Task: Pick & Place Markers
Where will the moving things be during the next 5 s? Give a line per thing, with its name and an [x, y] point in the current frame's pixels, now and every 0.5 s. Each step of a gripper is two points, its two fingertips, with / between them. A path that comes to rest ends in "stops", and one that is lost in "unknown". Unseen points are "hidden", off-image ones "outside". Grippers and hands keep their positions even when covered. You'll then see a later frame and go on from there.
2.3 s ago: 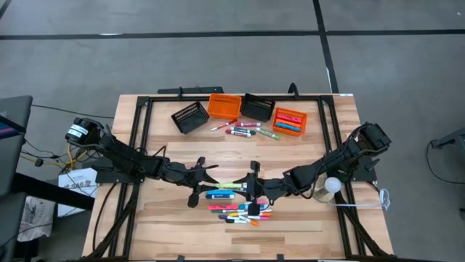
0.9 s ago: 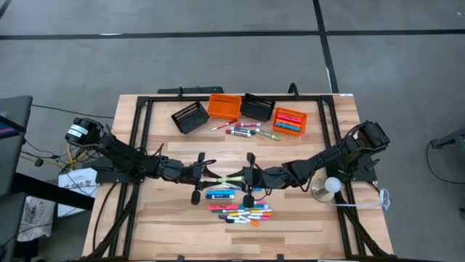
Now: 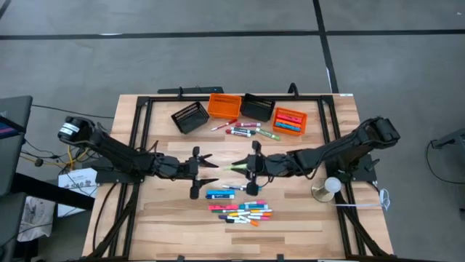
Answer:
light green highlighter: [238, 167] [255, 146] [275, 130] hidden hidden hidden hidden hidden [288, 118] stops
robot's left gripper: [218, 167]/[218, 178] [216, 150]/[217, 160] [217, 151]/[219, 162] [217, 152]/[219, 162] [217, 152]/[219, 162] [217, 151]/[219, 162] [217, 151]/[219, 162] [218, 160]/[218, 170] [221, 169]/[220, 180] [219, 180]/[218, 191] [222, 180]/[221, 191]
robot's right gripper: [232, 167]/[233, 164] [253, 143]/[253, 141] [275, 124]/[277, 123] [283, 116]/[284, 115] [284, 116]/[285, 116] [281, 118]/[284, 116] [283, 116]/[288, 114] [275, 115]/[278, 112] [266, 145]/[269, 140] [251, 162]/[253, 156] [254, 168]/[256, 162]

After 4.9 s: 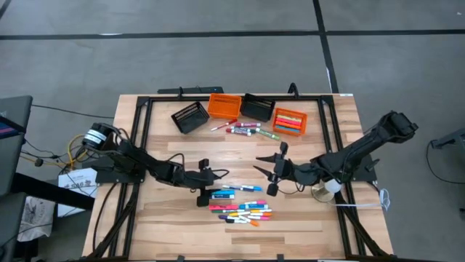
blue highlighter: [220, 192] [220, 192] [221, 191] [222, 189] [223, 187] [224, 187] [225, 186] [227, 186] [229, 187] [232, 190] [234, 184]
robot's left gripper: [222, 179]/[221, 190] [221, 183]/[220, 194] [220, 182]/[220, 192] [219, 184]/[219, 193] [219, 185]/[219, 190] [219, 185]/[219, 188] [222, 184]/[222, 188] [223, 184]/[223, 189] [226, 184]/[226, 189] [228, 188]/[227, 193] [231, 179]/[231, 184]
robot's right gripper: [254, 166]/[255, 160] [254, 166]/[256, 160] [255, 169]/[256, 163] [254, 168]/[256, 162] [254, 168]/[256, 162] [254, 168]/[256, 162] [254, 175]/[254, 169] [245, 180]/[246, 169] [238, 192]/[238, 180] [238, 193]/[238, 180] [234, 192]/[233, 180]

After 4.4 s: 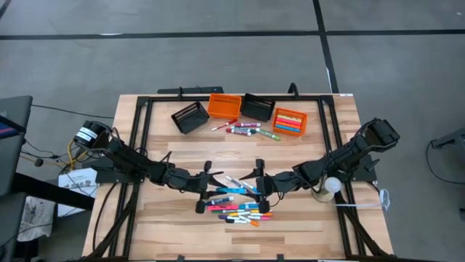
blue highlighter: [232, 191] [233, 185] [235, 180] [235, 178] [235, 175] [238, 171] [252, 157] [280, 127] hidden hidden [287, 128]
robot's left gripper: [228, 188]/[227, 193] [231, 181]/[230, 186] [231, 179]/[231, 183] [231, 178]/[231, 183] [231, 171]/[231, 178] [222, 166]/[223, 175] [209, 162]/[209, 171] stops
robot's right gripper: [239, 192]/[238, 180] [235, 193]/[234, 181] [232, 183]/[232, 174] [231, 178]/[232, 175] [231, 177]/[231, 174] [232, 176]/[232, 173] [246, 156]/[247, 154] [277, 126]/[279, 125] [291, 122]/[293, 120] [296, 121]/[297, 120] [295, 124]/[298, 122]

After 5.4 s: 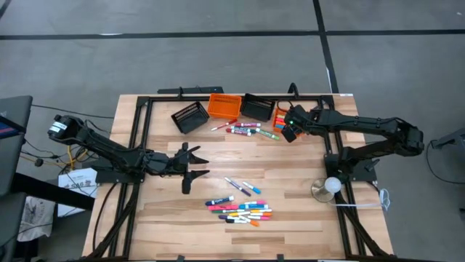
robot's left gripper: [209, 162]/[210, 171] [209, 162]/[210, 171] [209, 162]/[210, 171] [208, 167]/[209, 175] [220, 189]/[219, 198] [220, 200]/[219, 209] [220, 202]/[219, 211] [220, 204]/[219, 212] stops
robot's right gripper: [295, 123]/[299, 120] [291, 123]/[299, 118] [280, 122]/[288, 116] [267, 141]/[274, 132] [267, 184]/[267, 171] [268, 189]/[267, 176] stops

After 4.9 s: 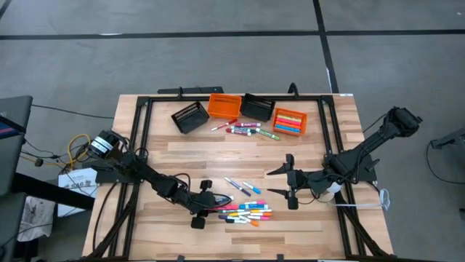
pink highlighter: [223, 207] [223, 207] [223, 207] [223, 206] [223, 205] [225, 202] [230, 196] [237, 188] stops
thick navy Expo marker: [219, 200] [219, 199] [219, 195] [219, 191] [219, 191] [218, 193] stops
robot's left gripper: [219, 206]/[218, 212] [217, 203]/[216, 209] [217, 203]/[217, 209] [219, 203]/[218, 208] [219, 203]/[218, 207] [220, 202]/[220, 206] [228, 194]/[227, 198] [235, 183]/[235, 188] stops
robot's right gripper: [267, 189]/[267, 176] [267, 189]/[267, 176] [267, 189]/[267, 175] [267, 189]/[266, 175] [267, 189]/[266, 175] [267, 191]/[266, 177] [266, 192]/[265, 178] [261, 189]/[260, 175] [247, 195]/[245, 181] [237, 194]/[236, 181] [235, 190]/[235, 188]

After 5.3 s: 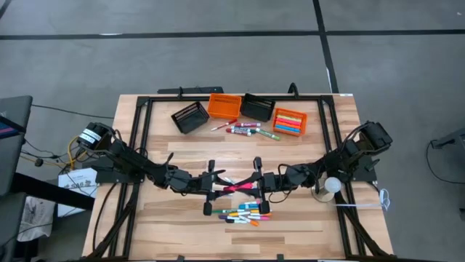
pink highlighter: [238, 187] [241, 187] [242, 187] hidden hidden hidden hidden hidden hidden hidden [289, 119]
robot's left gripper: [235, 186]/[235, 191] [234, 184]/[234, 194] [223, 182]/[222, 191] [222, 183]/[221, 193] [220, 181]/[220, 190] [220, 177]/[220, 186] [220, 177]/[220, 186] [220, 177]/[220, 186] [220, 177]/[220, 186] [218, 177]/[218, 186] [211, 177]/[212, 185]
robot's right gripper: [235, 191]/[235, 188] [236, 191]/[235, 188] [245, 185]/[245, 182] [267, 151]/[268, 149] [286, 123]/[288, 122] [294, 114]/[296, 113] [292, 119]/[294, 117] [290, 121]/[297, 116] [285, 117]/[293, 112] [280, 133]/[286, 125] [280, 170]/[281, 161]

